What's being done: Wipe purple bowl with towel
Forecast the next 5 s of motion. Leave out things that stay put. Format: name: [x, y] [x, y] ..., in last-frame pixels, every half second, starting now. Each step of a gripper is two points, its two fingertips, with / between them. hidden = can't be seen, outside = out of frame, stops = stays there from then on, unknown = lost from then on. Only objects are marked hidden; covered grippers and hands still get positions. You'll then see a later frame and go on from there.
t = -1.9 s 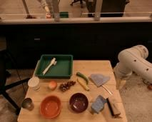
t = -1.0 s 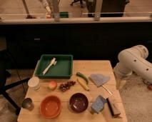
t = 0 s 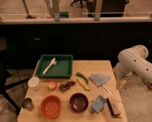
robot's right gripper: [117, 89]/[113, 72] [116, 89]/[111, 71] [111, 86]/[105, 69] [109, 85]/[102, 68] [109, 85]/[102, 68] [109, 87]/[102, 72] [108, 86]/[102, 72] [109, 86]/[102, 73] [107, 85]/[100, 72] [106, 85]/[99, 72] [105, 84]/[98, 71]

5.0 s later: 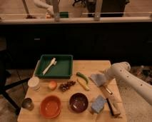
light blue towel: [99, 80] [99, 80] [97, 78] [97, 77] [97, 77] [96, 76] [93, 75] [90, 75] [89, 79] [89, 82] [83, 85]
robot's right gripper: [105, 84]/[98, 71] [104, 83]/[99, 74] [102, 79]/[101, 77] [102, 79]/[102, 78] [104, 76]/[103, 76] [103, 73]/[102, 72] [98, 71]/[98, 70] [96, 71]/[95, 70] [94, 77]/[93, 76] [93, 78]/[93, 77] [93, 78]/[92, 77]

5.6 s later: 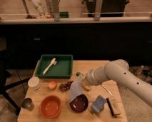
light blue towel: [76, 89] [76, 97] [79, 101] [80, 103] [78, 104] [77, 103] [78, 103] [78, 103] [78, 102] [77, 103] [76, 105]
robot's right gripper: [81, 83]/[80, 82] [80, 90]/[79, 89] [82, 94]/[81, 94] [82, 96]/[81, 96] [80, 100]/[79, 99] [79, 101]/[78, 100] [79, 100]/[78, 100] [82, 100]/[81, 99] [79, 96]/[78, 96] [72, 99]/[71, 99] [74, 103]/[73, 103]

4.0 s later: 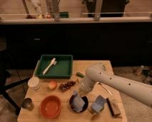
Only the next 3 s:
light blue towel: [78, 102] [77, 103] [76, 105] [81, 104] [81, 103] [79, 102] [76, 104]
robot's right gripper: [79, 96]/[78, 96] [72, 99]/[71, 99] [74, 103]/[73, 103] [83, 101]/[81, 101] [83, 97]/[82, 97] [75, 96]/[74, 96] [73, 101]/[72, 101]

